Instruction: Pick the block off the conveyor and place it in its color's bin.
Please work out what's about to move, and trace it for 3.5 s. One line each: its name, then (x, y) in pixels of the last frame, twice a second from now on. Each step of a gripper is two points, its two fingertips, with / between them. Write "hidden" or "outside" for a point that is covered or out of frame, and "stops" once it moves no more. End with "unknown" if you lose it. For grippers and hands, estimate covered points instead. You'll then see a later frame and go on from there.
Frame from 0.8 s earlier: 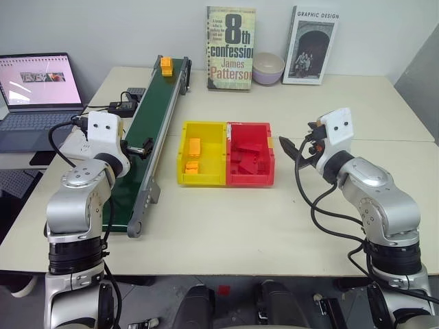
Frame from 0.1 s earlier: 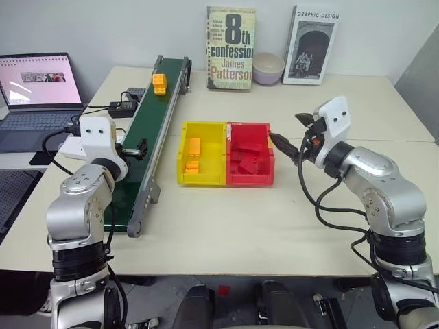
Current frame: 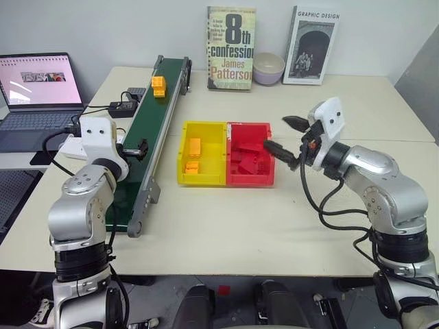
yellow-orange toy block: (158, 87) (152, 104) (144, 122) (136, 141) (132, 154) (169, 143) (203, 149) (209, 160)
left gripper: (145, 140)/(108, 138) (146, 143)/(110, 142) (152, 144)/(116, 142) (155, 144)/(119, 143) (145, 150)/(121, 149) (183, 141)/(168, 136) (217, 137)/(200, 125) (215, 136)/(196, 119)
right gripper: (263, 143)/(282, 119) (241, 162)/(253, 131) (235, 163)/(247, 127) (231, 162)/(244, 125) (235, 158)/(248, 121) (248, 165)/(264, 131) (258, 168)/(277, 137) (259, 164)/(279, 134)

